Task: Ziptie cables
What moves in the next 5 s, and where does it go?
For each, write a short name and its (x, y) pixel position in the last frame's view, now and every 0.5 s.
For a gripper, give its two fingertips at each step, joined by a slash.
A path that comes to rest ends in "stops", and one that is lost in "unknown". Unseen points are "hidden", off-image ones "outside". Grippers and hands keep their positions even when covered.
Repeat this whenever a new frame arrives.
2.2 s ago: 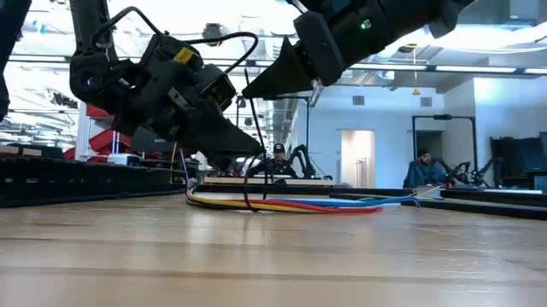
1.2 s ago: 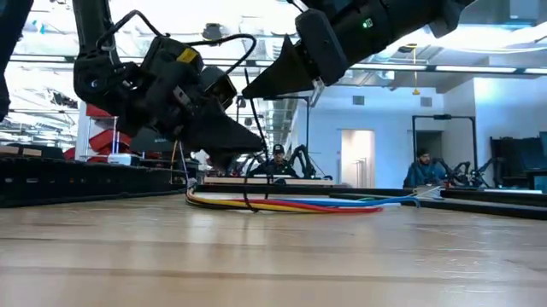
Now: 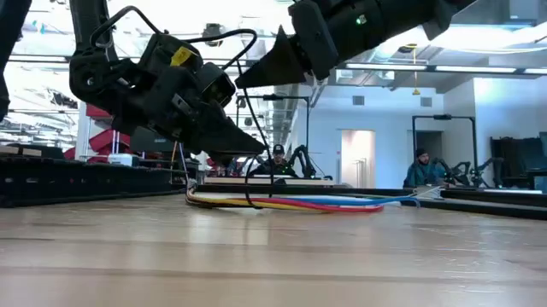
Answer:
black zip tie: (260, 153) (255, 151) (255, 154) (256, 153) (260, 153) (259, 149) (257, 144) (260, 143) (266, 143) stops
left gripper: (265, 148)/(262, 152) (255, 156)/(251, 159) (250, 167)/(246, 170) (257, 151)/(261, 157) (272, 146)/(270, 151) (275, 166)/(269, 168) (279, 184)/(271, 184) (283, 187)/(275, 185) (284, 185)/(276, 184) (279, 175)/(274, 178) (279, 175)/(273, 177)
right gripper: (235, 82)/(238, 86) (234, 79)/(238, 83) (236, 83)/(240, 88) (236, 84)/(240, 89) (235, 84)/(239, 89) (232, 81)/(235, 85) (224, 65)/(227, 70) (232, 60)/(237, 64) (253, 64)/(260, 68) (281, 136)/(286, 140) (263, 138)/(268, 143)

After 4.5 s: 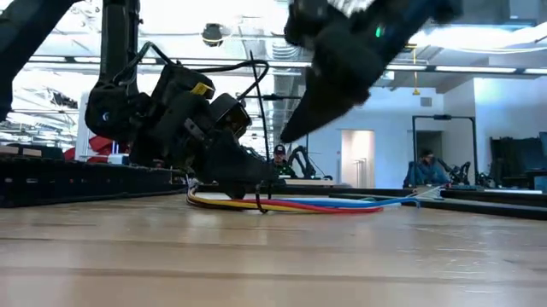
black zip tie: (267, 143) (268, 143) (264, 137) (264, 135) (266, 134) (268, 134) (268, 138) (269, 140) (267, 137) (263, 131) (261, 128)
left gripper: (279, 175)/(273, 177) (279, 175)/(273, 177) (279, 172)/(273, 175) (280, 174)/(275, 177) (283, 179)/(277, 181) (285, 185)/(279, 185) (285, 185)/(279, 185) (285, 185)/(279, 185) (283, 180)/(277, 181) (280, 172)/(275, 175) (280, 174)/(275, 176)
right gripper: (281, 137)/(286, 142) (262, 138)/(268, 143) (256, 128)/(261, 133) (254, 113)/(259, 118) (255, 96)/(260, 101) (256, 78)/(261, 84) (268, 106)/(279, 116) (262, 136)/(275, 146) (256, 147)/(264, 154) (256, 144)/(261, 149) (249, 130)/(254, 135)

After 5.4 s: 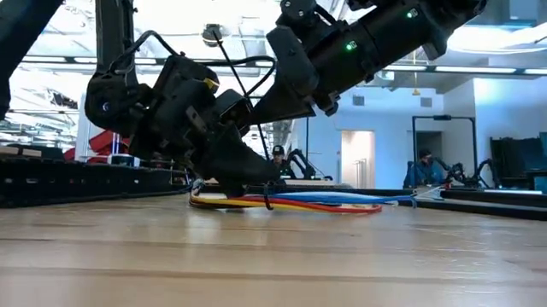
black zip tie: (259, 125) (262, 126) (264, 126) (267, 124) (268, 127) (268, 124) (268, 120) (268, 119) (284, 125) (300, 125) (284, 120)
left gripper: (280, 175)/(275, 177) (282, 180)/(277, 180) (284, 184)/(279, 182) (286, 171)/(281, 174) (288, 181)/(283, 182) (288, 177)/(283, 178) (287, 173)/(282, 175) (287, 172)/(282, 175) (288, 179)/(283, 180) (289, 183)/(285, 180) (285, 185)/(280, 182)
right gripper: (244, 119)/(248, 123) (244, 107)/(248, 111) (244, 96)/(249, 100) (249, 87)/(254, 93) (249, 82)/(254, 88) (248, 72)/(253, 78) (247, 62)/(253, 68) (252, 56)/(261, 64) (279, 71)/(290, 83) (305, 100)/(316, 112) (287, 127)/(303, 135)

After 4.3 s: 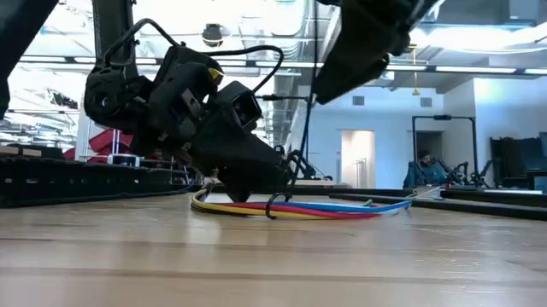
multicolored cable bundle: (296, 207) (296, 207) (296, 207) (296, 207) (293, 196) (292, 196) (292, 199) (292, 202) (292, 192) (290, 186) (288, 184)
black zip tie: (306, 126) (291, 122) (275, 118) (276, 118) (270, 101) (267, 98) (268, 99) (265, 99) (262, 96) (264, 94) (269, 94)
left gripper: (291, 182)/(286, 180) (287, 185)/(282, 181) (283, 187)/(278, 182) (283, 186)/(278, 182) (280, 172)/(275, 173) (288, 179)/(289, 175) (293, 187)/(291, 182) (290, 196)/(291, 190) (287, 202)/(288, 195) (281, 195)/(282, 188) (273, 178)/(274, 174)
right gripper: (312, 90)/(321, 102) (294, 116)/(308, 126) (277, 143)/(295, 149) (269, 146)/(280, 152) (259, 127)/(265, 133) (256, 120)/(261, 125) (257, 120)/(262, 124) (253, 109)/(258, 113) (249, 95)/(254, 101) (251, 96)/(257, 102) (258, 107)/(264, 113)

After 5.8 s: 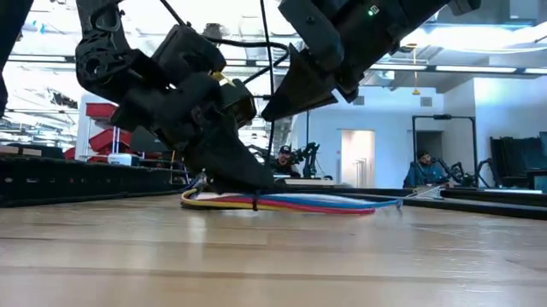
black zip tie: (273, 102) (274, 103) (276, 104) (277, 105) (280, 105) (281, 107) (292, 127) (296, 138) (278, 114) (281, 110) (282, 109)
left gripper: (272, 188)/(272, 182) (279, 188)/(277, 183) (286, 188)/(282, 184) (288, 189)/(285, 185) (284, 195)/(285, 188) (282, 197)/(284, 189) (281, 197)/(284, 188) (282, 196)/(284, 189) (283, 197)/(284, 190) stops
right gripper: (262, 115)/(268, 120) (264, 118)/(269, 124) (265, 122)/(271, 127) (267, 122)/(273, 127) (270, 112)/(276, 118) (273, 101)/(279, 107) (299, 115)/(306, 121) (345, 143)/(360, 144) (348, 150)/(369, 152) (322, 191)/(332, 208) (296, 204)/(299, 217)

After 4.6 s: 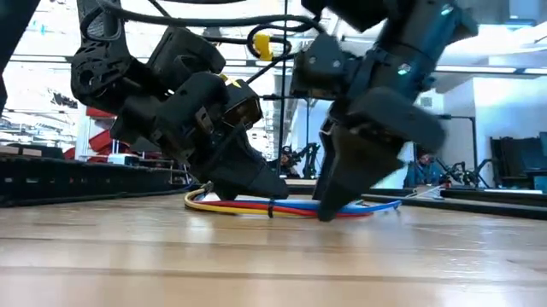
multicolored cable bundle: (289, 206) (287, 205) (297, 207) (306, 207) (307, 207) (309, 207) (308, 206) (306, 202) (307, 205) (308, 193) (309, 194)
black zip tie: (282, 109) (282, 109) (282, 110) (283, 110) (283, 111) (284, 116) (287, 132) (284, 131) (284, 135) (283, 126) (283, 126)
left gripper: (285, 196)/(285, 190) (287, 196)/(287, 190) (287, 196)/(287, 190) (287, 196)/(287, 189) (287, 193)/(288, 183) (290, 188)/(290, 177) (299, 172)/(296, 164) (298, 151)/(295, 146) (295, 160)/(293, 155) (297, 142)/(294, 138) (297, 138)/(293, 135)
right gripper: (316, 200)/(325, 219) (298, 204)/(301, 217) (315, 203)/(319, 217) (330, 202)/(337, 218) (333, 201)/(342, 219) (336, 200)/(346, 219) (335, 199)/(346, 219) (329, 194)/(335, 216) (316, 193)/(325, 202) (306, 150)/(323, 157) (291, 130)/(311, 142)

